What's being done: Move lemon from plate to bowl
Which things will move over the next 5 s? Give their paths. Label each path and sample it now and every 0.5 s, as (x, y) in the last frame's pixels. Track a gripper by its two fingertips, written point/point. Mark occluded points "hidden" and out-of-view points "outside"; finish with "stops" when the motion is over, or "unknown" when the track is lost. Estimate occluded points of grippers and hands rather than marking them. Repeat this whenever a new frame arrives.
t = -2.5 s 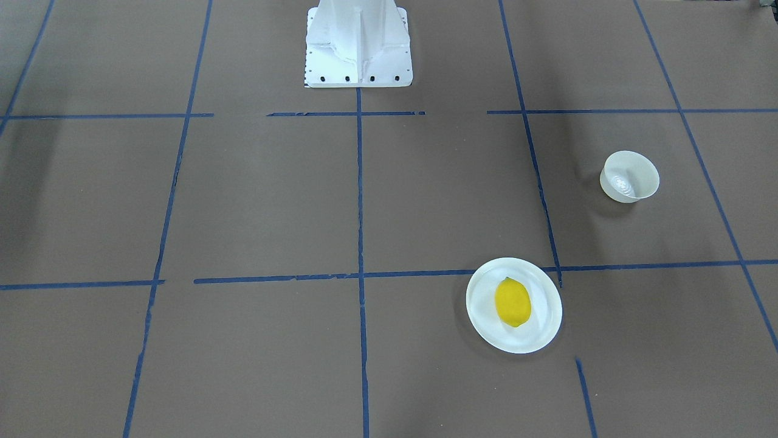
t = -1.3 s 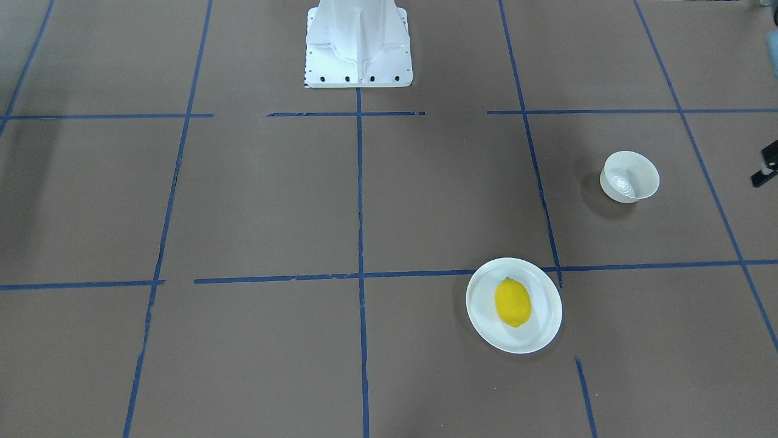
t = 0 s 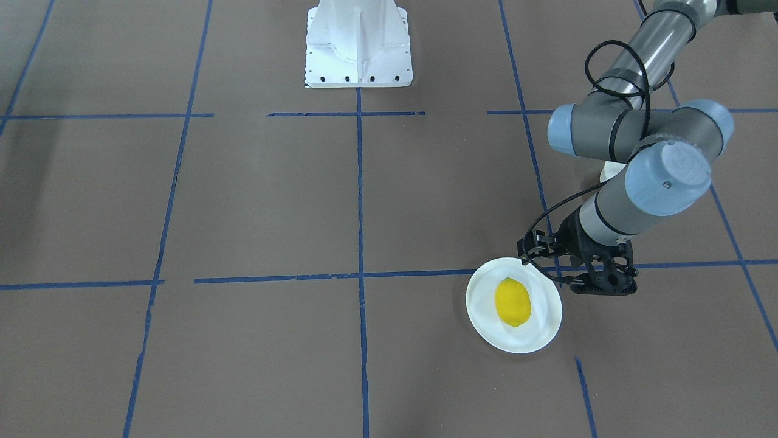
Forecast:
yellow lemon: (513, 302) (513, 302) (513, 302) (513, 302) (513, 302) (540, 287) (581, 242) (625, 194) (643, 171) (636, 175) (629, 178)
robot's left gripper: (564, 273)/(519, 271) (545, 292)/(499, 290) (536, 300)/(493, 298) (529, 299)/(486, 296) (525, 302)/(492, 299) (548, 288)/(517, 285) (592, 224)/(561, 221) (638, 181)/(610, 180) (656, 169)/(630, 168) (662, 168)/(627, 167) (661, 169)/(622, 166)

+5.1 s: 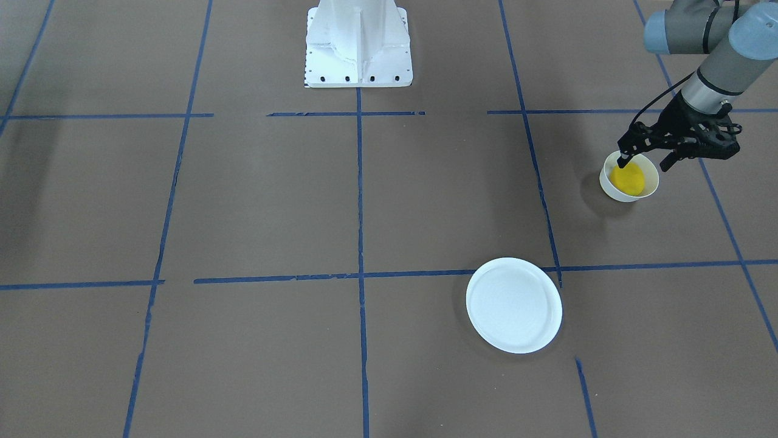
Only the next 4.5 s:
robot's left gripper: (660, 170)/(620, 167) (701, 186)/(655, 178) outside/(731, 170) outside outside outside stops

